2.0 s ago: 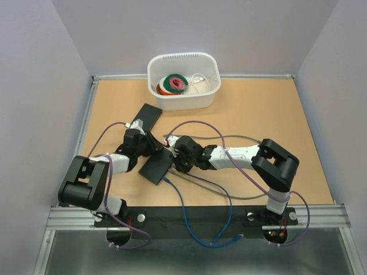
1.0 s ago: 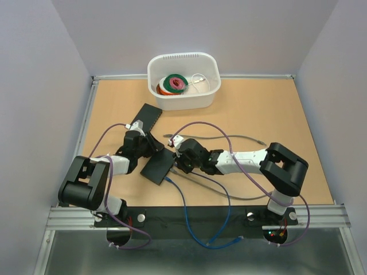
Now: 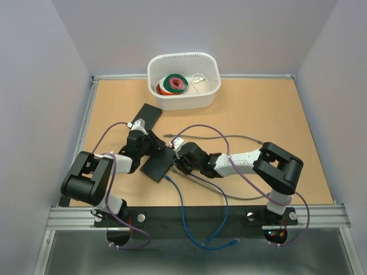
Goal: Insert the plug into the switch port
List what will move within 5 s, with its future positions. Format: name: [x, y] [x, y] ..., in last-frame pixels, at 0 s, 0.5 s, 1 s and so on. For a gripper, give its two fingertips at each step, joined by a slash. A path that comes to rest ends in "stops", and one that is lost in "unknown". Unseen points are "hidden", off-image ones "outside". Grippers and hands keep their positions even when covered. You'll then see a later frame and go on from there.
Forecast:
black network switch: [159, 164] [159, 164] [158, 162] [156, 160] [159, 163] [167, 171] stops
grey ethernet cable: [215, 137] [215, 137] [215, 137] [215, 137] [215, 137] [215, 137] [215, 137] [215, 137] [215, 137] [216, 151] [216, 160]
grey ethernet cable: [219, 192] [219, 192] [218, 192] [216, 191] [218, 193] [224, 201] stops
blue ethernet cable: [223, 192] [223, 192] [222, 192] [220, 191] [222, 193] [228, 203] stops
blue ethernet cable: [186, 230] [186, 230] [186, 229] [184, 227] [185, 230] [190, 241] stops
robot's left gripper: [160, 146]/[165, 143] [160, 146]/[165, 143] [159, 144]/[164, 142] [156, 143]/[162, 140] [161, 145]/[166, 143] [168, 153]/[173, 150] [160, 140]/[166, 138] [153, 157]/[159, 155] [154, 153]/[160, 151] [154, 154]/[159, 152] [158, 142]/[163, 141]
robot's right gripper: [177, 165]/[178, 164] [177, 163]/[177, 163] [176, 162]/[176, 161] [173, 160]/[174, 159] [174, 162]/[178, 158] [177, 149]/[187, 141] [181, 136]/[194, 129] [170, 141]/[179, 132] [173, 136]/[182, 127] [174, 136]/[174, 136] [176, 141]/[176, 141]

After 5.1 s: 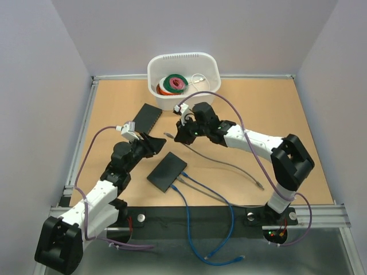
grey ethernet cable: [216, 161] [216, 164] [215, 165] [214, 166] [213, 169] [211, 171] stops
robot's left gripper: [159, 140]/[165, 139] [159, 134]/[164, 134] [159, 134]/[164, 134] [163, 135]/[165, 135] [164, 135]/[165, 135] [164, 135]/[165, 135] [165, 137]/[166, 136] [165, 137]/[166, 136] [165, 137]/[166, 136] [165, 137]/[166, 136] [146, 125]/[153, 121]
robot's right gripper: [174, 140]/[174, 140] [172, 144]/[172, 144] [172, 146]/[172, 146] [172, 147]/[172, 147] [170, 146]/[173, 141] [175, 141]/[181, 133] [169, 143]/[174, 136] [167, 147]/[171, 140] [165, 146]/[169, 140] [166, 145]/[166, 144] [169, 141]/[170, 140]

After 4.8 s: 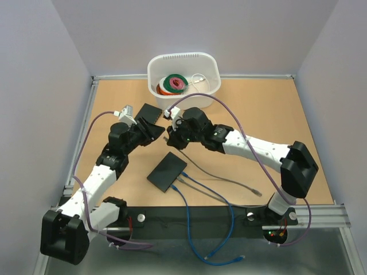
smaller black network switch: [146, 119] [146, 119] [148, 120] [155, 123] [161, 125] [164, 125] [163, 127] stops
grey ethernet cable: [210, 174] [218, 172] [220, 173] [221, 173] [219, 169] stops
robot's left gripper: [157, 131]/[163, 128] [132, 113]/[138, 109] [134, 111]/[139, 107] [145, 119]/[150, 115] [154, 119]/[158, 115] [158, 117]/[162, 114] [161, 118]/[165, 115] stops
robot's right gripper: [167, 143]/[168, 142] [176, 140]/[177, 139] [179, 142]/[180, 141] [181, 142]/[182, 141] [178, 138]/[179, 137] [177, 135]/[178, 134] [175, 139]/[176, 138] stops

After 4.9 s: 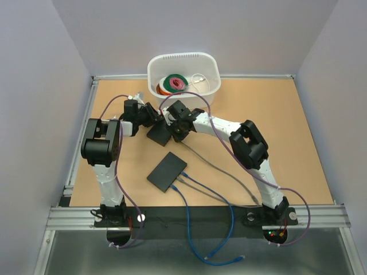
grey ethernet cable: [219, 168] [219, 168] [219, 168] [219, 168] [219, 168] [218, 168] [218, 168] [216, 166] [215, 163] [219, 161] [223, 160]
robot's left gripper: [159, 120]/[164, 117] [159, 120]/[163, 117] [159, 120]/[163, 117] [159, 120]/[163, 118] [159, 120]/[163, 118] [159, 120]/[163, 118] [158, 122]/[162, 119] [158, 121]/[162, 119] [153, 121]/[158, 119] [152, 124]/[157, 121] [156, 127]/[161, 124]
robot's right gripper: [176, 141]/[177, 140] [179, 139]/[180, 138] [177, 139]/[178, 138] [176, 139]/[177, 139] [176, 140]/[176, 139] [174, 140]/[175, 139] [175, 139]/[176, 139] [173, 139]/[173, 138] [170, 136]/[171, 135] [170, 136]/[177, 127] [157, 138]/[170, 124]

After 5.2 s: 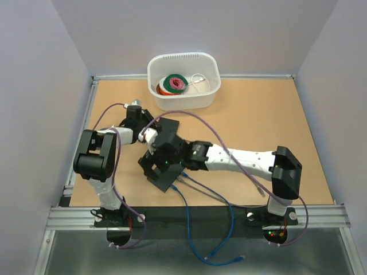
black network switch: [167, 171] [167, 171] [167, 171] [170, 168] [173, 164] [194, 140] [199, 134] stops
smaller black network switch: [165, 133] [165, 133] [165, 133] [165, 133] [165, 133] [172, 125] stops
grey ethernet cable: [224, 160] [224, 160] [224, 160] [224, 160] [224, 160] [235, 132] [231, 114] [229, 111] stops
grey ethernet cable: [224, 201] [224, 201] [224, 201] [226, 200] [228, 198] [251, 165] [260, 147] [261, 144] stops
blue ethernet cable: [228, 203] [228, 203] [228, 203] [229, 200] [231, 197] [252, 154] [262, 136] stops
blue ethernet cable: [190, 242] [190, 242] [190, 242] [192, 239] [193, 235] [223, 191] [230, 181] stops
robot's left gripper: [155, 128]/[160, 125] [140, 126]/[145, 122] [140, 125]/[145, 121] [133, 121]/[138, 117] [128, 120]/[133, 116] [129, 121]/[134, 117] [130, 124]/[135, 120] [150, 119]/[157, 118] [147, 123]/[154, 124] [145, 122]/[152, 123] [142, 121]/[150, 122]
robot's right gripper: [146, 170]/[158, 155] [169, 197]/[180, 189] [172, 195]/[183, 188] [151, 201]/[160, 194] [157, 188]/[166, 184] [181, 159]/[190, 156] [189, 163]/[204, 156] [209, 138]/[229, 133] [223, 140]/[244, 139] [230, 139]/[251, 140] [241, 138]/[261, 140]

